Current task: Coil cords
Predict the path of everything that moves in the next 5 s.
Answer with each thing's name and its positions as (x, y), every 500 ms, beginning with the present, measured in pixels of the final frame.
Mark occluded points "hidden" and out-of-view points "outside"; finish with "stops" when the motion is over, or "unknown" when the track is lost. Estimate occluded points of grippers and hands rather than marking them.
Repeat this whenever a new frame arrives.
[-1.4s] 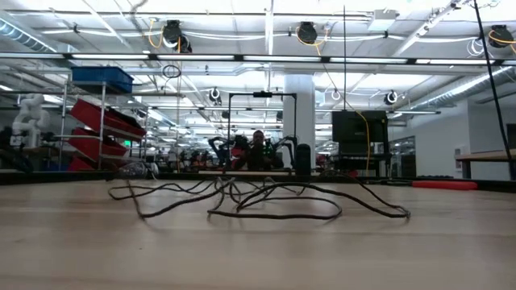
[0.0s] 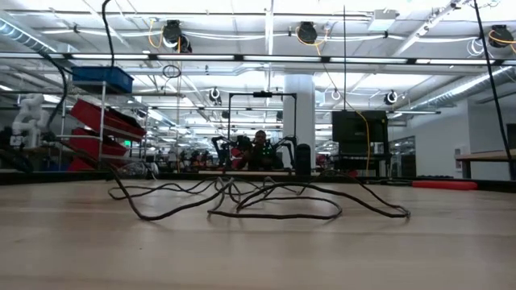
black braided cord: (205, 170) (205, 169) (205, 168) (208, 168) (215, 168) (223, 169) (233, 169) (226, 171) (222, 169) (218, 171) (226, 170)

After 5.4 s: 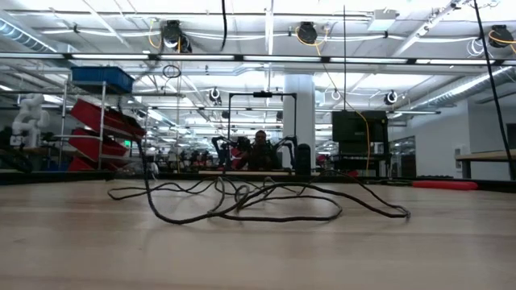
black braided cord: (229, 171) (231, 172) (234, 174) (233, 174) (232, 172) (232, 168) (231, 168) (238, 171) (233, 179) (223, 188) (217, 193)

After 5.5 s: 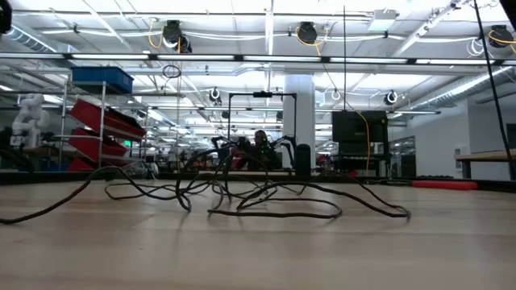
black braided cord: (216, 193) (216, 193) (216, 193) (216, 193) (213, 188) (206, 176) (210, 172) (214, 168) stops

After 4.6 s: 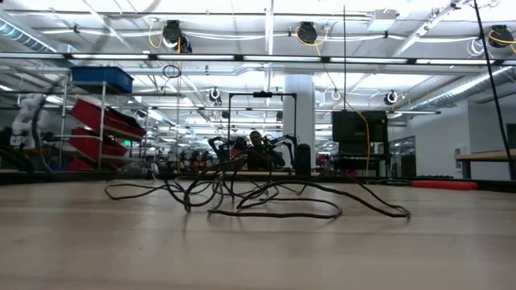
black braided cord: (211, 172) (220, 170) (239, 172) (243, 168) (240, 170) (227, 168) (227, 171) (252, 171) (253, 173) (253, 172) (245, 176)

